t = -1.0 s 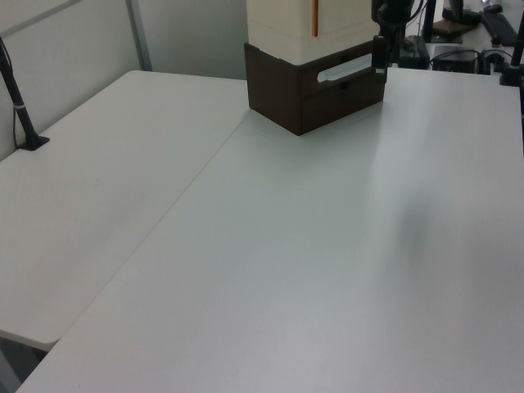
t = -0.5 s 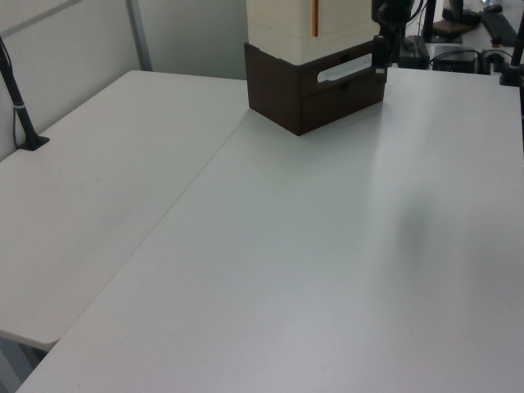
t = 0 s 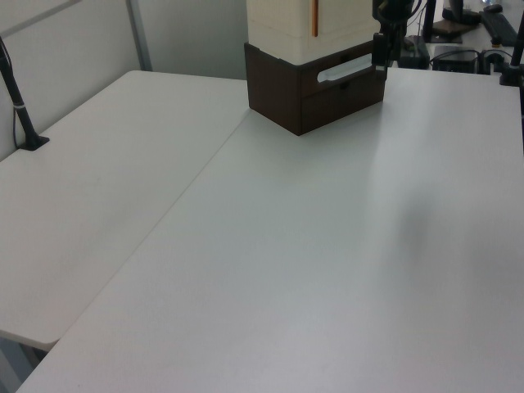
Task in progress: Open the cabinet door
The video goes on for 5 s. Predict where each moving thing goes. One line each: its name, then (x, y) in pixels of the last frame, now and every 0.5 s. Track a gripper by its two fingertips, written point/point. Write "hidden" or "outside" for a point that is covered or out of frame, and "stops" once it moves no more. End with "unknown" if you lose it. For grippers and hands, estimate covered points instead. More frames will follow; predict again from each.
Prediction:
gripper: (395, 60)/(382, 78) (381, 34)/(361, 47) (366, 15)/(342, 24) outside/(328, 4) outside/(312, 5) outside/(308, 6) (322, 6)/(305, 12) (317, 8)/(310, 10) (316, 10)/(312, 11) (332, 15)/(327, 18) (341, 33)/(318, 44)

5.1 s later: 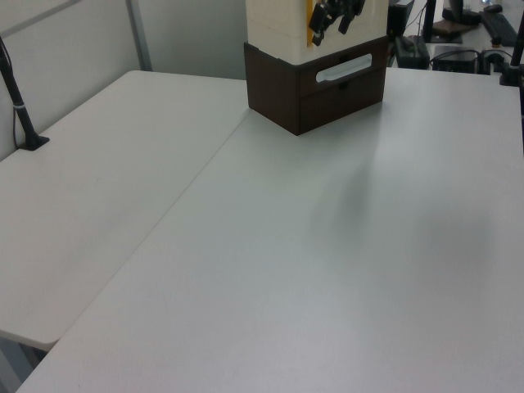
cream cabinet door with orange handle: (347, 18) (347, 18) (347, 18) (347, 18) (347, 18) (351, 18) (370, 21) (391, 21) (415, 19) (427, 16) (429, 15)
gripper: (340, 31)/(316, 42) (327, 7)/(301, 15) outside outside outside outside outside/(322, 2) (379, 5)/(358, 20) (413, 6)/(392, 22) (390, 25)/(372, 36) (378, 51)/(365, 66)

